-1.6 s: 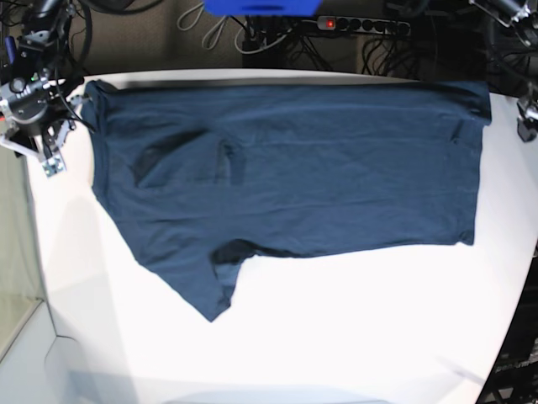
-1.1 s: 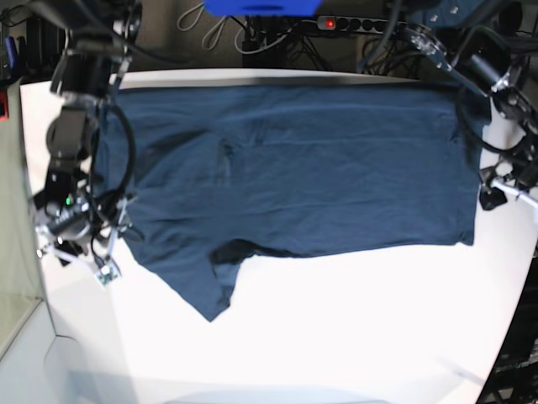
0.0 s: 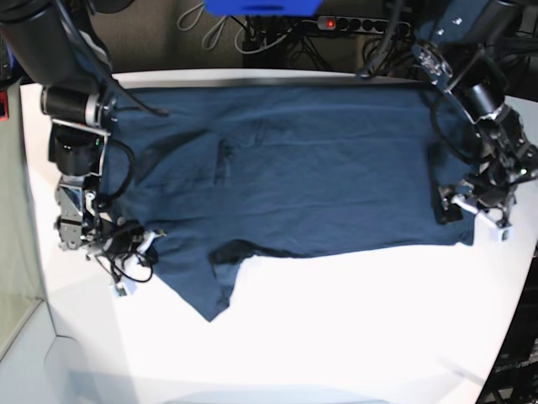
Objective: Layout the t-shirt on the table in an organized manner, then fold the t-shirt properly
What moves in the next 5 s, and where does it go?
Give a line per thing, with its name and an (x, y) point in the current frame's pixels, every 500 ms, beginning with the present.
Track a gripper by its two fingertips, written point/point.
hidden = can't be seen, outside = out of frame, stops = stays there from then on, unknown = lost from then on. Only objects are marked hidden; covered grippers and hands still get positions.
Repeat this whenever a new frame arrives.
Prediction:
dark blue t-shirt: (280, 175) (280, 175) (279, 174) (279, 168) (280, 153) (279, 141) (277, 136) (276, 136) (276, 151) (265, 169) (250, 162)
robot's left gripper: (471, 218)/(435, 225) (465, 226)/(430, 233) (441, 231)/(438, 231) (453, 232)/(452, 232) (456, 205)/(455, 205) (463, 182)/(462, 182) (461, 161)/(460, 161) (454, 145)/(453, 145) (457, 156)/(442, 157) (442, 173)/(428, 175) (444, 151)/(428, 151)
robot's right gripper: (157, 253)/(155, 253) (157, 253)/(155, 254) (148, 253)/(146, 254) (116, 252)/(114, 253) (108, 213)/(106, 214) (121, 172)/(119, 173) (137, 153)/(135, 155) (138, 156)/(136, 157) (140, 172)/(138, 173) (125, 212)/(123, 213) (92, 219)/(81, 226)

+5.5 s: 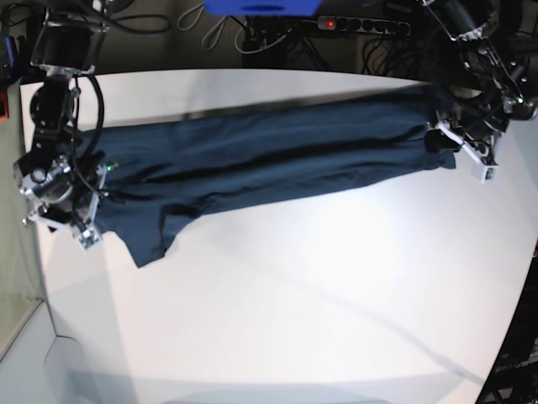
dark blue t-shirt: (250, 162) (247, 161) (241, 160) (236, 159) (235, 157) (242, 156) (248, 154) (248, 154) (246, 157) (239, 163) (239, 173)
robot's left gripper: (444, 147)/(428, 147) (443, 146)/(427, 146) (442, 140)/(426, 139) (442, 140)/(426, 139) (441, 140)/(426, 140) (443, 141)/(427, 140) (447, 139)/(421, 139) (445, 137)/(419, 137) (420, 150)/(418, 151) (424, 170)/(421, 169) (348, 228)/(345, 227)
robot's right gripper: (97, 209)/(76, 221) (143, 246)/(122, 255) (150, 244)/(130, 251) (120, 232)/(119, 233) (72, 224)/(71, 225) (91, 166)/(90, 167) (107, 161)/(105, 162) (109, 161)/(108, 162) (110, 161)/(108, 162) (118, 162)/(117, 162) (139, 173)/(138, 174)

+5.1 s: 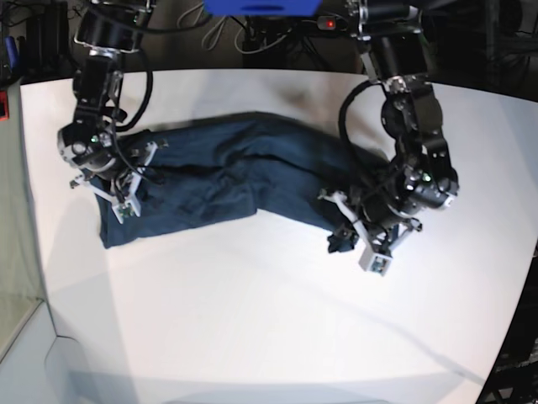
dark blue t-shirt: (240, 176) (248, 190) (248, 191) (241, 192) (238, 192) (238, 192) (238, 190) (238, 190) (238, 192) (244, 199) (252, 194)
robot's left gripper: (341, 234)/(338, 233) (367, 249)/(364, 248) (344, 233)/(340, 233) (273, 203)/(269, 202) (272, 211)/(254, 205) (294, 228)/(247, 220) (368, 206)/(356, 211) (276, 171)/(262, 166) (348, 196)/(334, 197) (363, 191)/(352, 194) (389, 184)/(379, 189)
robot's right gripper: (145, 177)/(144, 178) (159, 199)/(157, 200) (165, 202)/(164, 203) (167, 203)/(165, 203) (167, 203)/(166, 203) (167, 202)/(166, 203) (166, 203)/(165, 203) (165, 203)/(163, 204) (165, 203)/(163, 204) (162, 202)/(160, 203) (155, 180)/(154, 180)

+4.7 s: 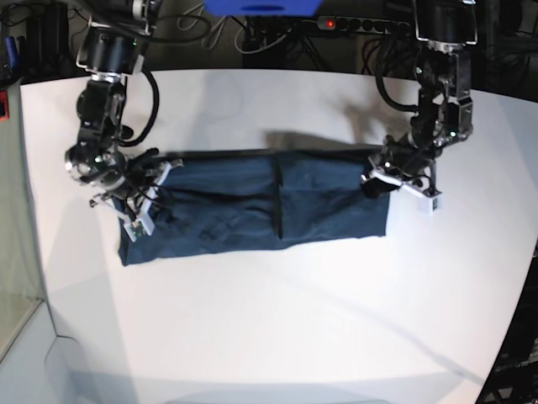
dark blue t-shirt: (251, 203) (252, 189) (247, 186) (245, 186) (249, 193) (246, 185) (243, 187) (258, 193) (299, 191) (317, 192) (331, 189)
robot's left gripper: (380, 184)/(369, 188) (388, 187)/(378, 192) (388, 188)/(378, 193) (388, 187)/(378, 192) (386, 187)/(376, 192) (385, 191)/(374, 196) (428, 198)/(420, 207) (414, 191)/(406, 199) (405, 192)/(397, 200) (391, 185)/(383, 192) (394, 161)/(384, 166)
robot's right gripper: (161, 194)/(160, 194) (149, 183)/(148, 183) (140, 185)/(108, 200) (140, 188)/(107, 196) (145, 194)/(126, 194) (147, 189)/(145, 189) (126, 209)/(123, 210) (184, 228)/(181, 230) (281, 221)/(279, 224) (358, 198)/(357, 201) (364, 212)/(363, 215)

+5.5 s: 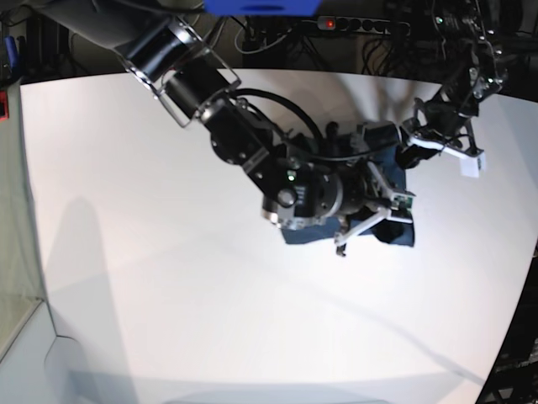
dark blue t-shirt: (345, 185) (344, 185) (343, 184) (343, 182) (342, 181) (340, 180) (340, 177) (340, 176) (333, 177) (315, 182) (278, 200)
robot's left gripper: (416, 161)/(406, 167) (451, 151)/(442, 159) (409, 168)/(400, 175) (404, 165)/(395, 171) (406, 162)/(397, 168) (409, 161)/(400, 167) (453, 161)/(444, 168) (430, 151)/(396, 163) (408, 157)/(376, 175) (367, 181)/(340, 198) (316, 207)/(313, 208)
robot's right gripper: (391, 193)/(391, 197) (392, 196)/(391, 199) (393, 194)/(393, 198) (391, 191)/(389, 201) (401, 232)/(385, 266) (335, 205)/(330, 212) (372, 152)/(369, 160) (289, 176)/(284, 183) (248, 155)/(243, 162) (214, 165)/(209, 171) (105, 182)/(99, 186)

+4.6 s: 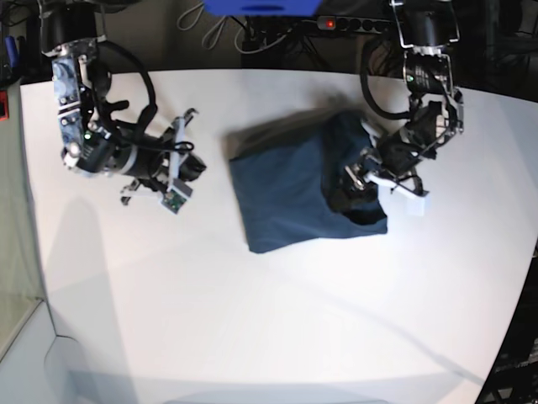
dark blue t-shirt: (308, 184) (270, 204) (254, 183) (242, 187) (230, 181) stops
robot's left gripper: (354, 185)/(333, 199) (302, 208)/(298, 208) (273, 218)/(270, 214) (229, 221)/(229, 216) (215, 224)/(217, 212) (220, 283)/(222, 236) (335, 337)/(308, 302) (462, 196)/(461, 196) (490, 127)/(490, 127) (485, 119)/(484, 119) (460, 94)/(460, 94)
robot's right gripper: (201, 172)/(195, 178) (85, 174)/(79, 177) (41, 141)/(34, 143) (46, 121)/(39, 123) (52, 112)/(45, 114) (54, 112)/(47, 114) (99, 147)/(92, 150) (203, 221)/(195, 226) (255, 154)/(249, 159) (245, 147)/(240, 151) (214, 103)/(208, 109)

